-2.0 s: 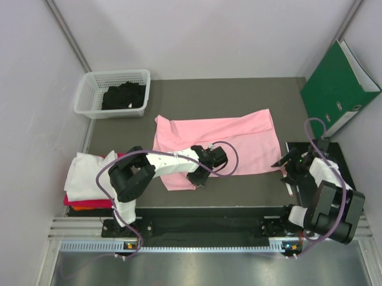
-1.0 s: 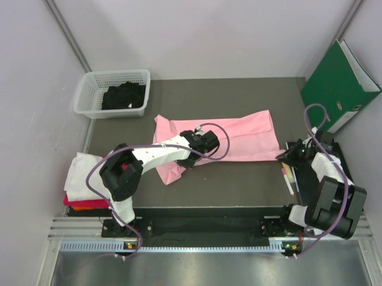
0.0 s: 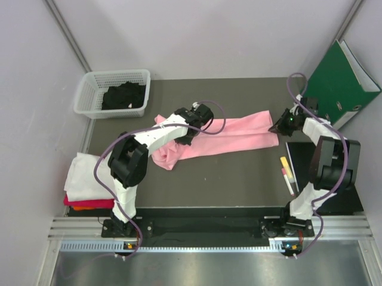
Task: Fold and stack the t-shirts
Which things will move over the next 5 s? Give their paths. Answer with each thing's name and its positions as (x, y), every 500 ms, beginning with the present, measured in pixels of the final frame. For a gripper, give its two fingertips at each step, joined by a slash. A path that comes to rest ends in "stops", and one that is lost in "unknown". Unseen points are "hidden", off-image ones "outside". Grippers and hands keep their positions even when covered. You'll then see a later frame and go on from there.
robot's left gripper: (176, 142)/(176, 142) (172, 135)/(176, 137) (170, 119)/(182, 126) (149, 132)/(166, 133) (160, 143)/(173, 145) (168, 151)/(179, 154) (173, 152)/(173, 152) (165, 134)/(165, 134) (161, 130)/(161, 130) (152, 130)/(152, 130) (152, 131)/(152, 131)
robot's right gripper: (270, 130)/(271, 131) (260, 125)/(272, 133) (260, 126)/(274, 134) (262, 128)/(277, 136) (261, 129)/(275, 137) (259, 131)/(274, 139) (259, 131)/(273, 139) (261, 132)/(276, 140) (263, 140)/(268, 142) (270, 140)/(272, 140) (264, 146)/(274, 150)

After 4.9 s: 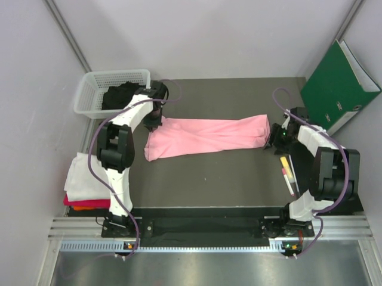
pink t-shirt: (205, 136) (205, 136) (205, 136) (204, 136) (204, 140) (212, 143) (210, 143) (209, 143) (209, 143) (215, 141) (221, 141)
robot's left gripper: (152, 131)/(152, 131) (152, 131)/(152, 131) (152, 130)/(152, 130) (152, 130)/(152, 130) (151, 131)/(151, 131) (152, 131)/(152, 131) (143, 132)/(161, 133) (148, 151)/(167, 146) (157, 159)/(166, 154) (166, 140)/(166, 140) (185, 112)/(190, 108)
robot's right gripper: (264, 149)/(274, 153) (262, 135)/(270, 138) (257, 139)/(261, 140) (258, 140)/(258, 140) (267, 153)/(267, 153) (280, 164)/(280, 164) (269, 154)/(289, 161) (267, 139)/(285, 146) (268, 137)/(271, 138) (264, 153)/(264, 153) (255, 176)/(266, 181)

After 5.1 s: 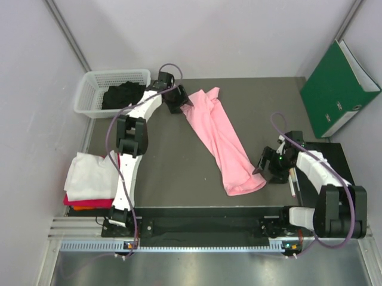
pink t-shirt: (222, 142) (221, 142) (220, 142) (220, 142) (220, 142) (219, 143) (213, 148) (210, 152) (208, 154) stops
robot's left gripper: (183, 112)/(193, 106) (193, 153)/(210, 150) (218, 192)/(227, 196) (212, 189)/(212, 189) (211, 179)/(225, 184) (223, 186)/(224, 187) (197, 198)/(197, 198) (182, 178)/(202, 184) (172, 177)/(191, 174) (185, 192)/(202, 189) (191, 199)/(191, 199)
robot's right gripper: (254, 174)/(269, 182) (255, 150)/(272, 158) (254, 139)/(270, 147) (252, 145)/(268, 153) (251, 146)/(267, 153) (251, 145)/(267, 153) (250, 144)/(265, 153) (234, 137)/(250, 141) (220, 110)/(233, 115) (219, 106)/(226, 109) (221, 108)/(221, 108)

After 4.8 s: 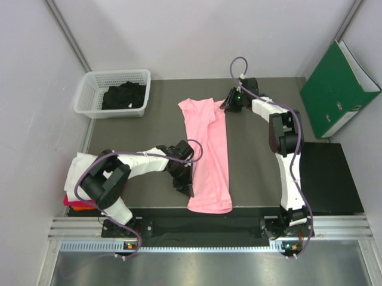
robot's left gripper: (193, 196)/(194, 196) (185, 201)/(185, 201) (179, 197)/(179, 197) (180, 196)/(180, 196) (183, 194)/(183, 194) (185, 192)/(185, 192) (184, 193)/(184, 193) (183, 196)/(184, 196) (176, 180)/(196, 178) (180, 156)/(194, 152) (191, 154)/(194, 153)
robot's right gripper: (220, 108)/(222, 109) (224, 102)/(224, 102) (228, 103)/(230, 104) (229, 131)/(241, 137) (223, 171)/(228, 174) (212, 189)/(216, 190) (215, 191)/(215, 191) (227, 192)/(227, 192) (230, 176)/(247, 179) (229, 142)/(242, 145) (221, 143)/(225, 144)

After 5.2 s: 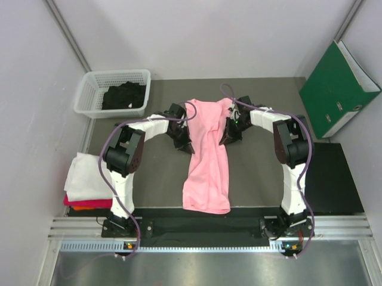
pink t-shirt: (208, 155) (206, 155) (205, 155) (205, 154) (205, 154) (208, 146) (208, 145) (208, 145) (208, 145) (208, 144) (208, 135)
robot's left gripper: (194, 153)/(194, 153) (189, 151)/(189, 151) (185, 150)/(188, 148) (178, 135)/(193, 129) (188, 117)/(191, 115) (190, 113)/(193, 111) (172, 135)/(185, 124) (174, 179)/(186, 170) (191, 199)/(199, 194) (192, 197)/(192, 197) (193, 172)/(193, 172)
robot's right gripper: (220, 145)/(220, 145) (224, 145)/(224, 145) (224, 144)/(225, 145) (226, 130)/(239, 136) (225, 115)/(226, 116) (221, 104)/(224, 105) (231, 126)/(246, 133) (230, 171)/(240, 176) (223, 188)/(229, 191) (226, 193)/(226, 193) (220, 164)/(220, 164)

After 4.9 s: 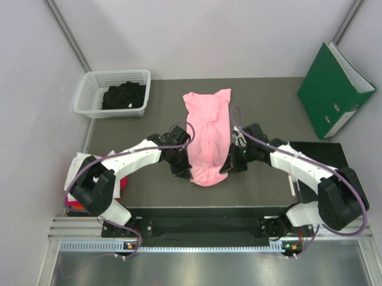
pink t-shirt: (208, 137) (209, 126) (209, 125) (209, 125) (209, 125) (209, 125) (208, 125) (207, 130) (209, 134) (209, 136) (210, 138)
robot's left gripper: (192, 178)/(192, 178) (198, 146)/(198, 146) (187, 138)/(204, 130) (181, 144)/(198, 136) (181, 158)/(194, 152) (190, 149)/(195, 146) (193, 152)/(193, 152) (183, 165)/(197, 158) (181, 174)/(194, 169) (196, 175)/(196, 175) (191, 169)/(191, 169)
robot's right gripper: (221, 172)/(221, 172) (224, 146)/(224, 146) (219, 131)/(228, 135) (226, 120)/(240, 124) (231, 160)/(233, 162) (227, 155)/(230, 157) (225, 156)/(225, 156) (227, 159)/(227, 159) (229, 167)/(229, 167) (229, 168)/(229, 168) (229, 172)/(229, 173)

